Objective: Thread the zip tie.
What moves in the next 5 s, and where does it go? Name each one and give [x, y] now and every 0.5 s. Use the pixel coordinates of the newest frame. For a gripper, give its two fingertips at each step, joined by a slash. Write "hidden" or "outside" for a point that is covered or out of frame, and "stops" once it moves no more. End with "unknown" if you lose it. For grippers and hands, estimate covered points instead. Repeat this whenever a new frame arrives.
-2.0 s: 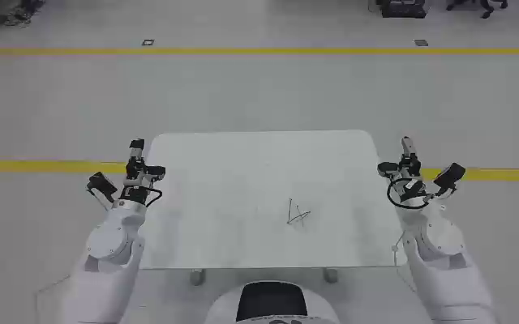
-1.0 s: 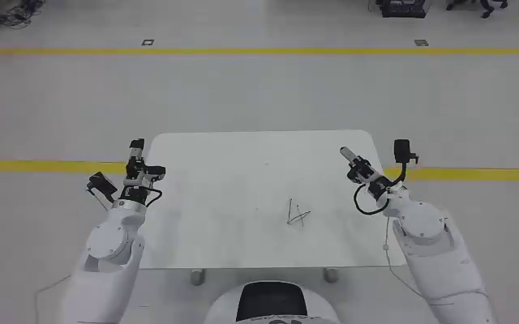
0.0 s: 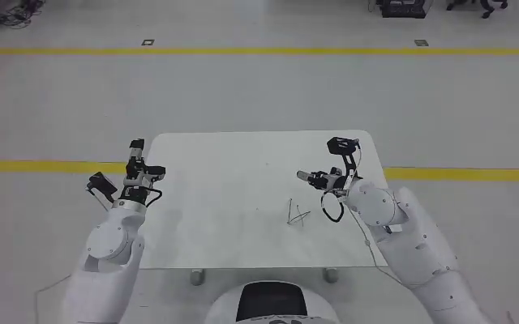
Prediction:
robot's right gripper: [296, 174]/[331, 176] [290, 179]/[326, 179] [288, 190]/[326, 187] [283, 200]/[322, 194] [286, 200]/[325, 192] [282, 204]/[321, 196] [284, 205]/[323, 195] [281, 209]/[320, 200] [281, 213]/[320, 204] [279, 213]/[317, 204] [279, 214]/[315, 205]

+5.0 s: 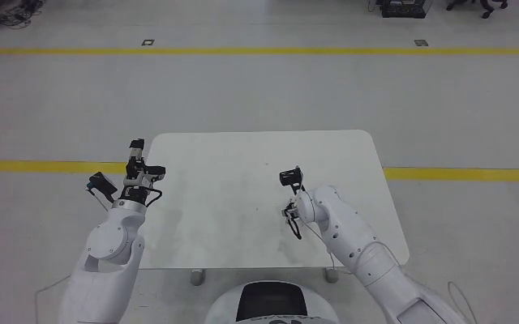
robot's right gripper: [279, 214]/[315, 205] [282, 213]/[306, 206] [282, 213]/[305, 208] [282, 213]/[304, 208] [283, 214]/[302, 210] [283, 213]/[300, 210] [284, 213]/[297, 210] [287, 213]/[295, 212] stops

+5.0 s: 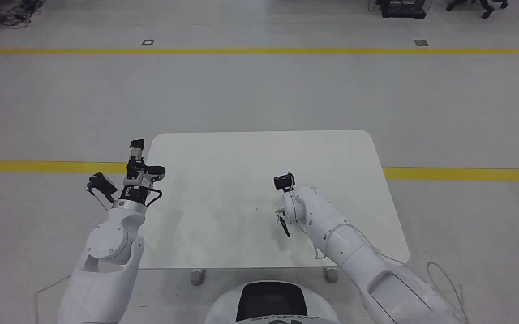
robot's right gripper: [291, 212]/[294, 212] [291, 210]/[291, 210] [292, 207]/[293, 207] [294, 206]/[294, 206] [294, 202]/[294, 202] [293, 198]/[294, 198] [293, 197]/[293, 197] [289, 198]/[290, 198] [286, 201]/[287, 201] stops

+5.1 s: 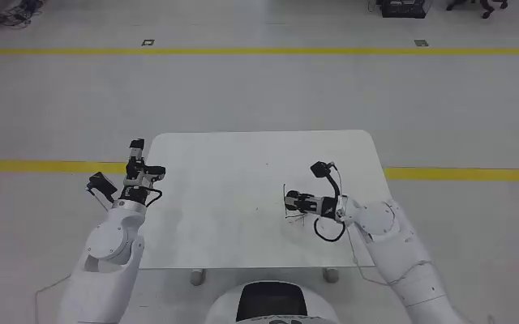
black zip tie: [285, 200] [287, 197] [290, 193] [295, 189] [299, 185] [300, 185] [301, 185] [296, 185] [290, 188] [287, 190] [286, 190]
robot's left gripper: [158, 169]/[138, 141] [158, 168]/[138, 140] [194, 175]/[192, 150] [210, 182]/[207, 156] [240, 197]/[241, 171] [270, 210]/[269, 183] [271, 210]/[270, 183] [276, 212]/[280, 190] [279, 211]/[284, 193] [279, 209]/[283, 192] [280, 206]/[284, 191]
robot's right gripper: [284, 199]/[284, 199] [286, 195]/[287, 195] [292, 191]/[292, 191] [296, 184]/[296, 184] [298, 185]/[299, 185] [299, 185]/[299, 185] [300, 185]/[300, 185] [293, 184]/[293, 184] [288, 188]/[288, 188] stops

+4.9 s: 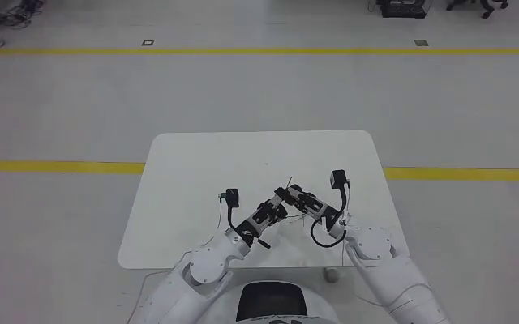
black zip tie: [285, 190] [287, 190] [287, 190] [286, 191] [282, 194] [278, 197] [275, 207] [277, 214] [280, 223] [277, 232] [277, 234]
robot's left gripper: [280, 207]/[284, 191] [284, 199]/[285, 196] [284, 199]/[284, 199] [284, 201]/[285, 197] [284, 200]/[284, 200] [277, 200]/[277, 199] [277, 210]/[277, 210] [274, 214]/[274, 214] [275, 225]/[275, 225] [275, 235]/[275, 234] [275, 236]/[274, 236]
robot's right gripper: [285, 188]/[285, 189] [287, 188]/[287, 189] [287, 189]/[287, 189] [287, 190]/[287, 190] [287, 190]/[287, 190] [297, 188]/[296, 200] [311, 194]/[305, 209] [316, 206]/[305, 221] [312, 209]/[297, 229] [309, 206]/[293, 231] [308, 204]/[287, 233]

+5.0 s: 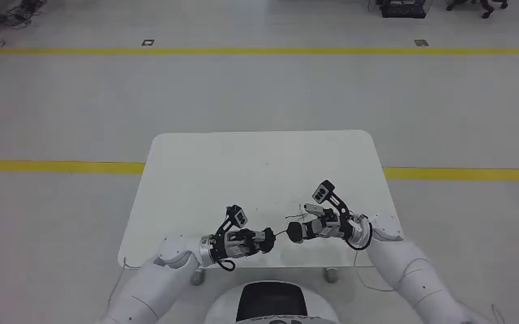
robot's left gripper: [275, 236]/[274, 236] [271, 230]/[271, 230] [270, 231]/[270, 231] [270, 232]/[270, 231] [268, 230]/[268, 230] [268, 231]/[268, 231] [269, 232]/[269, 232] [270, 234]/[270, 234] [270, 234]/[270, 234] [270, 235]/[270, 235] [272, 244]/[263, 222]
robot's right gripper: [308, 204]/[287, 233] [313, 202]/[291, 231] [302, 211]/[291, 228] [295, 219]/[294, 221] [295, 217]/[291, 224] [295, 218]/[291, 224] [292, 219]/[290, 224] [292, 221]/[292, 222] stops

